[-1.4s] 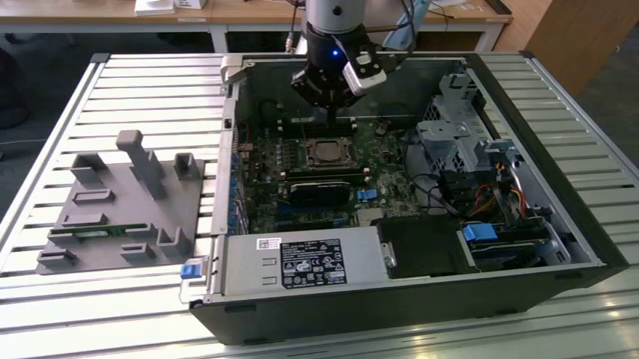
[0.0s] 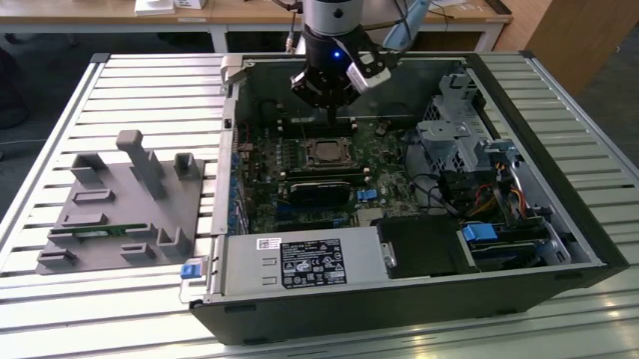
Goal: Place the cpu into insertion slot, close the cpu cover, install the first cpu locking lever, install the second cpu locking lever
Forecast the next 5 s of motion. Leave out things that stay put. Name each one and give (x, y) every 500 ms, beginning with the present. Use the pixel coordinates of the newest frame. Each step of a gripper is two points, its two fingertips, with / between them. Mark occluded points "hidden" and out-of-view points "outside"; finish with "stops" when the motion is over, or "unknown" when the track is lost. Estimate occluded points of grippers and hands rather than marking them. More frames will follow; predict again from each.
gripper: (330, 128)/(329, 128) (326, 128)/(325, 128) (323, 128)/(321, 128) (320, 129)/(319, 129) (313, 129)/(312, 130) (308, 130)/(306, 130) (302, 130)/(301, 131) (298, 131)/(297, 131) (296, 129)/(295, 129) stops

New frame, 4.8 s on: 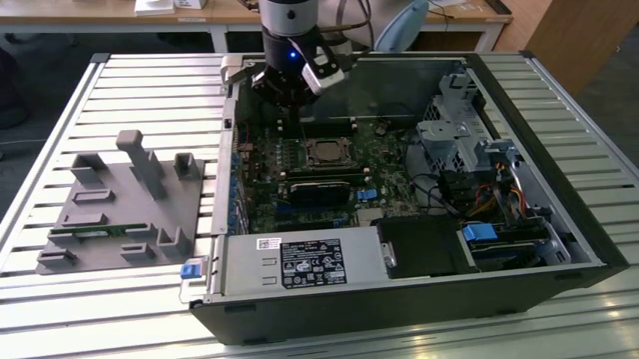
first metal cpu locking lever: (304, 130) (304, 130) (305, 130) (314, 131) (323, 132) stops
gripper: (295, 127)/(294, 127) (295, 126)/(294, 126) (300, 125)/(299, 125) (308, 125)/(307, 125) (309, 126)/(308, 126) (309, 122)/(308, 123) (313, 124)/(312, 124) (315, 127)/(314, 127) (318, 128)/(316, 128) (321, 129)/(320, 129) (322, 130)/(321, 131)

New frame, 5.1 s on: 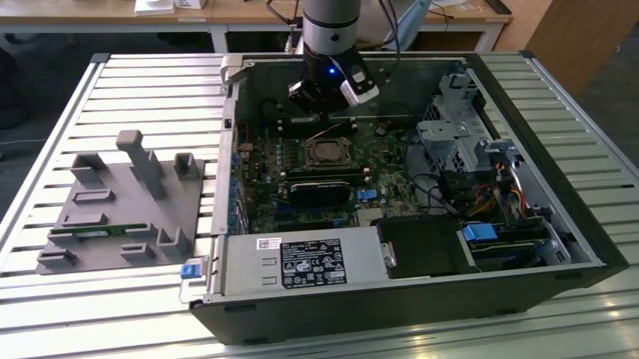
second metal cpu locking lever: (345, 152) (345, 152) (345, 152) (345, 152) (343, 152) (339, 153) (335, 155) (332, 156) stops
gripper: (323, 131)/(321, 131) (323, 132)/(322, 132) (324, 132)/(323, 132) (326, 133)/(325, 133) (328, 133)/(327, 133) (331, 134)/(330, 134) stops

